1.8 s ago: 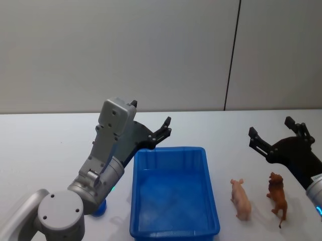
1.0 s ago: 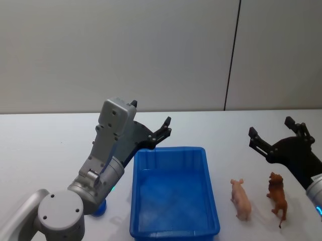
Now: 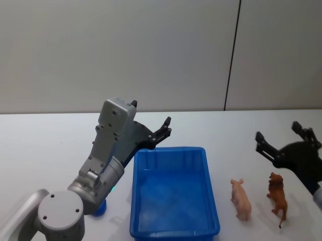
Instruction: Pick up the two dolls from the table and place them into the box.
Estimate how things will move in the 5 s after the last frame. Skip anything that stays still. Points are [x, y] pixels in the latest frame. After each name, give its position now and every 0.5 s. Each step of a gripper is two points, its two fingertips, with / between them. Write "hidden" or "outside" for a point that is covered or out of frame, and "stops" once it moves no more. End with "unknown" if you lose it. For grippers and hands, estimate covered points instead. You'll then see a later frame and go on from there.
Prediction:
brown toy lion: [277, 196] [277, 196] [277, 196] [277, 196] [276, 194] [276, 188] [276, 173] [258, 156] [230, 149] [186, 175] [173, 195]
robot's right gripper: [258, 136]/[292, 126] [284, 167]/[319, 159] [277, 184]/[310, 176] [264, 193]/[295, 186] [262, 194]/[285, 189] [266, 193]/[278, 190] [269, 175]/[281, 172] [255, 152]/[267, 148] [225, 145]/[236, 141] [184, 151]/[194, 145] [144, 162]/[166, 148]

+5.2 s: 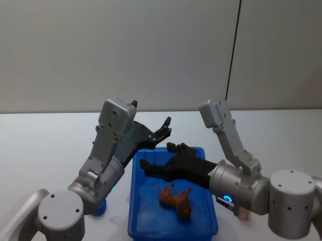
pink toy pig: [241, 200] [241, 200] [241, 200] [241, 200] [241, 200] [241, 200] [241, 200] [240, 199] [239, 190] [234, 173] [215, 156]
robot's right gripper: [143, 164]/[168, 148] [178, 159]/[204, 144] [233, 162]/[261, 149] [245, 185]/[273, 172] [240, 197]/[267, 183] [231, 199]/[258, 186] [227, 204]/[253, 192] [230, 204]/[244, 197] [233, 198]/[243, 193] [232, 173]/[242, 168] [212, 156]/[222, 150]

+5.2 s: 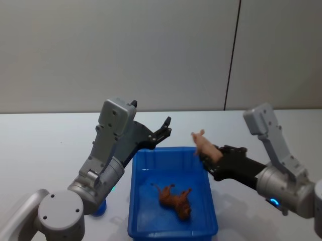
brown toy lion: [176, 201] [175, 202] [172, 207] stops
pink toy pig: [207, 149] [182, 183] [177, 180] stops
blue toy duck: [96, 204] [96, 204] [96, 204] [96, 204] [96, 204] [96, 204] [96, 204] [96, 204] [95, 202] [93, 200] [93, 190]
robot's left gripper: [135, 101]/[167, 118] [135, 101]/[167, 118] [135, 101]/[167, 118] [135, 101]/[167, 118] [128, 110]/[159, 126] [103, 137]/[134, 150] [83, 169]/[115, 178] [81, 188]/[110, 196] [81, 195]/[107, 202] [86, 198]/[102, 202] [86, 191]/[99, 194]
robot's right gripper: [203, 157]/[212, 150] [174, 170]/[186, 159] [170, 172]/[190, 153] [196, 154]/[219, 138] [231, 137]/[258, 125] [274, 122]/[305, 116] [296, 117]/outside [303, 115]/outside [305, 114]/outside stops

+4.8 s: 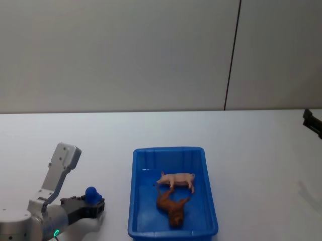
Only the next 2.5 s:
blue toy duck: [93, 199] [94, 177] [112, 157] [136, 157] [159, 166] [187, 189]
robot's left gripper: [86, 197]/[101, 200] [89, 176]/[101, 179] [109, 155]/[118, 158] [136, 156]/[142, 159] [160, 162]/[170, 170] [160, 160]/[178, 178]

